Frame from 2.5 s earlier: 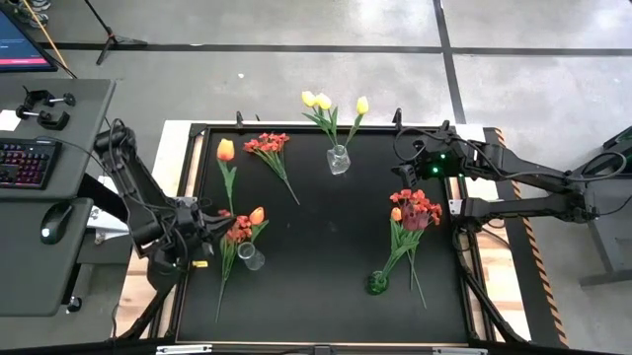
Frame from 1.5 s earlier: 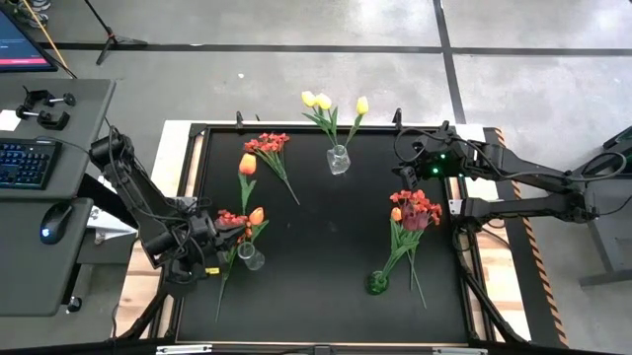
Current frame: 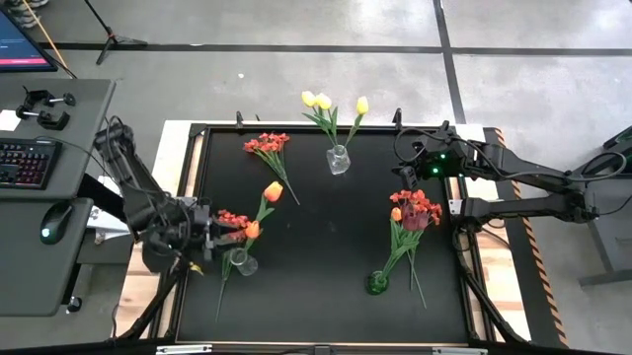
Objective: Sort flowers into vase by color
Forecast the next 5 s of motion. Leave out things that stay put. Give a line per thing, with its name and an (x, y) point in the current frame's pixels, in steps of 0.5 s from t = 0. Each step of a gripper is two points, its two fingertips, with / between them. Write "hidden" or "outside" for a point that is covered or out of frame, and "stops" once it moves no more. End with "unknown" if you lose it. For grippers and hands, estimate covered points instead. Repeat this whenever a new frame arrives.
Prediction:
orange tulip: (264, 212) (264, 212) (264, 212) (264, 212) (264, 212) (264, 214) (255, 218) (243, 232) stops
left gripper: (241, 227)/(243, 243) (232, 198)/(232, 211) (231, 179)/(230, 189) (259, 185)/(257, 196) (266, 190)/(260, 199) (266, 197)/(257, 207) (255, 205)/(243, 214) (244, 205)/(231, 212) (256, 165)/(245, 176) (265, 153)/(259, 160) (265, 146)/(261, 153)
right gripper: (393, 170)/(407, 187) (393, 170)/(407, 187) (393, 170)/(407, 187) (393, 170)/(407, 188) (391, 172)/(409, 191) (391, 172)/(409, 191) (391, 172)/(409, 191) (391, 172)/(409, 191) (389, 169)/(409, 190) (409, 192)/(425, 209) (406, 198)/(421, 216)

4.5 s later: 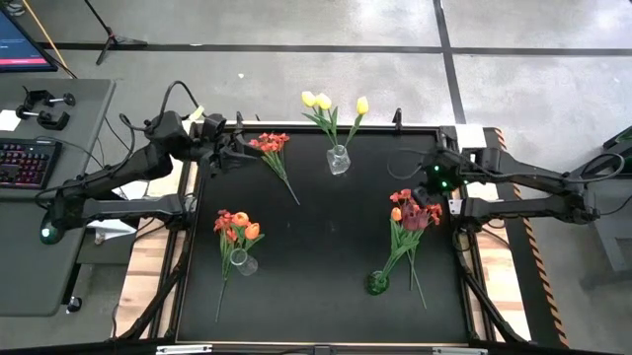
orange tulip: (401, 240) (401, 240) (401, 240) (400, 240) (400, 241) (400, 241) (400, 241) (401, 239) (398, 213) (373, 189) (334, 177)
purple tulip: (398, 238) (398, 238) (398, 238) (398, 238) (398, 238) (398, 239) (395, 241) (391, 246) stops
left gripper: (265, 153)/(259, 160) (265, 146)/(261, 153) (266, 141)/(264, 147) (266, 141)/(264, 147) (266, 141)/(264, 147) (266, 141)/(264, 147) (266, 141)/(264, 147) (266, 141)/(264, 147) (266, 141)/(264, 147) (264, 137)/(262, 143) (261, 129)/(259, 135)
right gripper: (409, 192)/(425, 209) (406, 198)/(421, 216) (401, 203)/(416, 222) (397, 208)/(412, 224) (397, 212)/(409, 225) (398, 216)/(408, 225) (398, 219)/(404, 224) (399, 219)/(402, 222) (394, 200)/(396, 204) (369, 183)/(369, 187) (332, 174)/(332, 178)

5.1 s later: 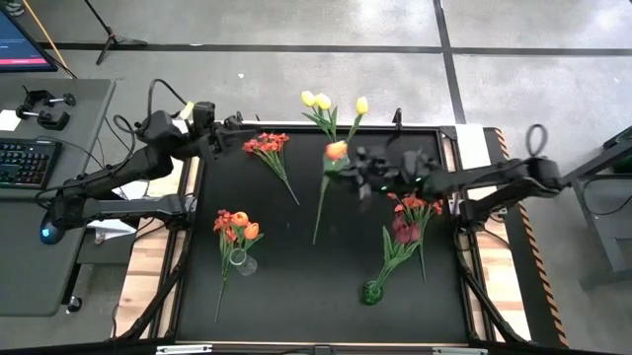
orange tulip: (329, 176) (279, 207) (250, 222) (235, 227) (232, 223) (231, 226) (228, 232) stops
left gripper: (261, 128)/(259, 134) (226, 113)/(228, 116) (213, 104)/(215, 109) (201, 96)/(205, 107) (201, 96)/(205, 107) (200, 94)/(204, 106) (200, 93)/(204, 106) (207, 95)/(211, 104) (218, 97)/(221, 102) stops
right gripper: (327, 173)/(327, 177) (276, 205)/(276, 209) (245, 222)/(245, 226) (227, 226)/(227, 230) (226, 218)/(226, 222) (226, 219)/(226, 225) (235, 206)/(234, 230) (260, 198)/(263, 224) (290, 192)/(301, 214) (286, 199)/(297, 217) (277, 188)/(294, 186)

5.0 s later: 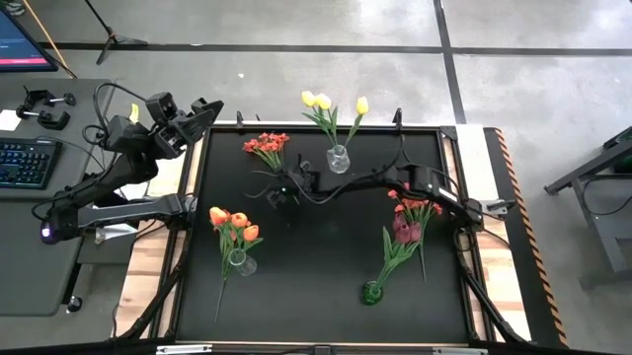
red flower bunch: (273, 158) (273, 158) (273, 158) (265, 153) (258, 149) (308, 105) (365, 97) (398, 128) (403, 169) (408, 197) (411, 200)
green glass vase: (371, 293) (371, 293) (371, 293) (372, 294) (372, 295) (372, 295) (372, 295) (368, 302) (358, 320) (353, 331) (353, 331)
purple tulip: (391, 249) (391, 249) (391, 249) (391, 250) (391, 250) (391, 250) (391, 251) (389, 256) (387, 266) (386, 271) (386, 271)
purple tulip: (394, 257) (394, 257) (394, 257) (394, 258) (394, 258) (394, 258) (394, 259) (393, 263) (394, 273) (394, 279) (394, 279)
purple tulip: (402, 253) (402, 253) (402, 253) (402, 254) (402, 254) (402, 254) (402, 255) (401, 261) (401, 274) (402, 284) (404, 287)
right gripper: (276, 187)/(294, 183) (280, 184)/(291, 180) (284, 182)/(287, 180) (287, 175)/(290, 173) (289, 168)/(292, 165) (339, 140)/(342, 138) (387, 146)/(391, 144) (411, 178)/(415, 177) (412, 210)/(415, 209) (410, 231)/(419, 229) (406, 234)/(424, 231)

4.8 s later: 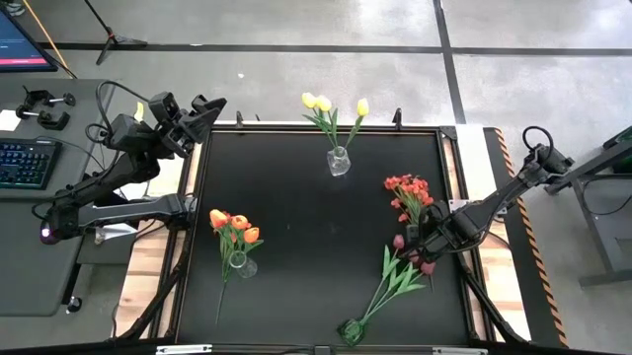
red flower bunch: (411, 200) (411, 199) (411, 199) (411, 197) (411, 195) (411, 194) (411, 194) (411, 194) (411, 194) (411, 194) (410, 181)
red flower bunch: (421, 223) (421, 223) (421, 223) (421, 221) (421, 220) (421, 219) (421, 219) (421, 219) (421, 219) (421, 219) (417, 207)
purple tulip: (386, 271) (386, 271) (386, 271) (385, 269) (385, 267) (385, 265) (387, 266) (388, 266) (388, 266) (388, 266) (374, 260)
purple tulip: (394, 279) (394, 279) (394, 279) (394, 277) (394, 275) (394, 273) (395, 273) (395, 273) (395, 273) (395, 273) (379, 262)
purple tulip: (404, 287) (404, 287) (404, 287) (403, 283) (402, 279) (401, 277) (401, 278) (401, 279) (401, 279) (401, 279) (384, 266)
right gripper: (408, 233)/(425, 230) (404, 237)/(423, 233) (375, 286)/(393, 299) (369, 292)/(388, 306) (363, 299)/(383, 313) (359, 304)/(379, 319) (358, 308)/(376, 321) (357, 311)/(374, 323) (358, 314)/(371, 323) (358, 315)/(368, 322) (357, 314)/(367, 319)

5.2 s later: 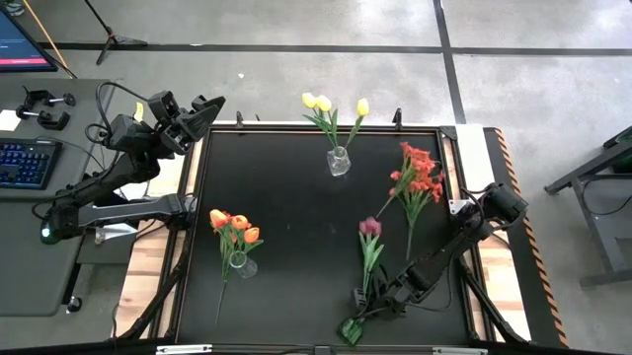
green glass vase: (352, 329) (352, 307) (352, 285) (352, 262) (353, 257) stops
purple tulip: (365, 256) (356, 237) (347, 218) (338, 199) (320, 218) (312, 246) (322, 227) (313, 229) stops
purple tulip: (368, 254) (372, 230) (376, 206) (380, 181) (374, 180) (368, 197) (372, 211) (367, 208) stops
purple tulip: (372, 257) (377, 231) (382, 205) (387, 179) (378, 178) (372, 201) (376, 220) (371, 214) stops
left gripper: (222, 97)/(225, 101) (222, 95)/(225, 99) (221, 93)/(224, 97) (220, 92)/(223, 96) (220, 92)/(223, 96) (220, 92)/(223, 96) (221, 93)/(224, 97) (221, 93)/(224, 97) (223, 98)/(225, 103) (226, 113)/(227, 117) (229, 127)/(230, 132)
right gripper: (357, 313)/(366, 318) (354, 291)/(364, 296) (352, 269)/(362, 274) (350, 248)/(360, 252) (347, 246)/(357, 250) (346, 248)/(357, 248) (346, 248)/(357, 248) (344, 252)/(359, 246) (346, 257)/(363, 245) (352, 262)/(368, 246) (358, 267)/(374, 246)

